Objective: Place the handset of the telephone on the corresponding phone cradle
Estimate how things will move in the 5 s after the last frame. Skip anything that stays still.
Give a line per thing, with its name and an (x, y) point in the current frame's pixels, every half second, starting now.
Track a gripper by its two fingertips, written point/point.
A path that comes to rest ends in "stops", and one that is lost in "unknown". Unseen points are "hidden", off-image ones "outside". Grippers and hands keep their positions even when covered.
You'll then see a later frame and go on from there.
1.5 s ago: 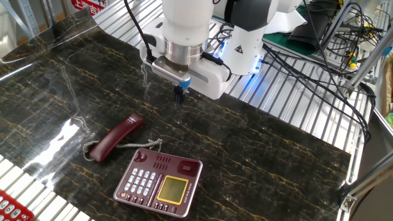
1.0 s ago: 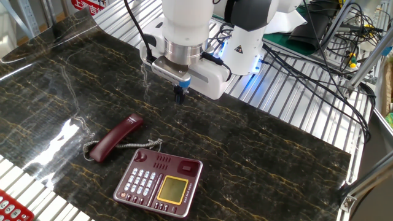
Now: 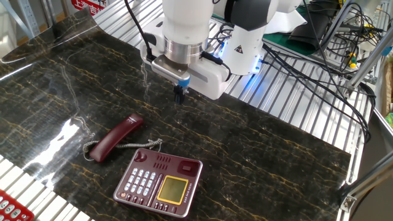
gripper: (179, 102)/(179, 102) (179, 103)/(179, 103) (179, 103)/(179, 103) (180, 105)/(180, 105) (187, 103)/(187, 103) stops

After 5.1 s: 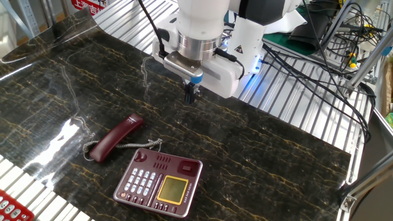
gripper: (189, 102)/(189, 102) (189, 101)/(189, 101) (188, 101)/(188, 101) (188, 101)/(188, 101) (187, 102)/(187, 102) (188, 104)/(188, 104) (187, 104)/(187, 104) (177, 105)/(177, 105) (169, 110)/(169, 110) (163, 115)/(163, 115) (150, 120)/(150, 120)

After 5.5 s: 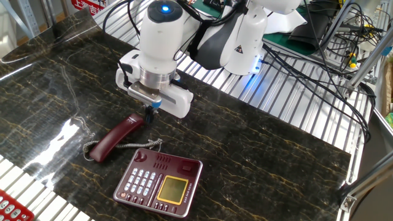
gripper: (150, 121)/(150, 121) (150, 122)/(150, 122) (148, 125)/(148, 125) (145, 126)/(145, 126) (139, 128)/(139, 128) (140, 127)/(140, 127) (139, 128)/(139, 128) (131, 121)/(131, 121) (131, 120)/(131, 120) (128, 122)/(128, 122) (125, 124)/(125, 124)

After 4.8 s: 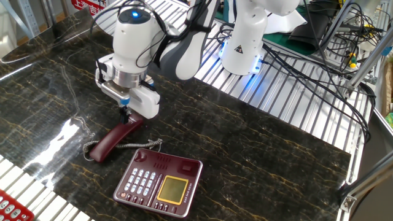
gripper: (127, 122)/(127, 122) (125, 124)/(125, 124) (125, 124)/(125, 124) (125, 124)/(125, 124) (125, 124)/(125, 124) (116, 117)/(135, 132) (119, 119)/(136, 134) stops

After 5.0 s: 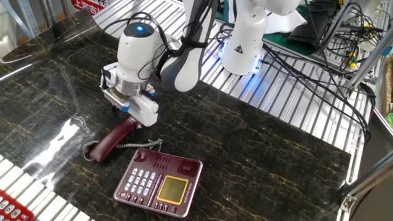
gripper: (117, 121)/(135, 135) (116, 120)/(134, 135) (117, 121)/(135, 136) (117, 121)/(135, 136) (117, 121)/(135, 136) (117, 121)/(135, 136) (117, 121)/(135, 136) (117, 121)/(135, 136) (121, 125)/(131, 132) (121, 119)/(131, 127) (130, 121)/(140, 130)

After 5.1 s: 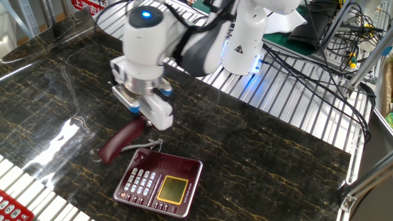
maroon telephone handset: (127, 135) (136, 136) (140, 133) (142, 131) (142, 130) (142, 130) (145, 135) (149, 139) (156, 140) (162, 141) (165, 142)
gripper: (135, 122)/(144, 131) (147, 125)/(154, 135) (153, 125)/(157, 136) (156, 125)/(157, 137) (157, 125)/(157, 137) (157, 124)/(157, 136) (156, 125)/(160, 137) (162, 130)/(167, 142) (172, 134)/(174, 147) (176, 136)/(175, 149) (181, 139)/(178, 151)

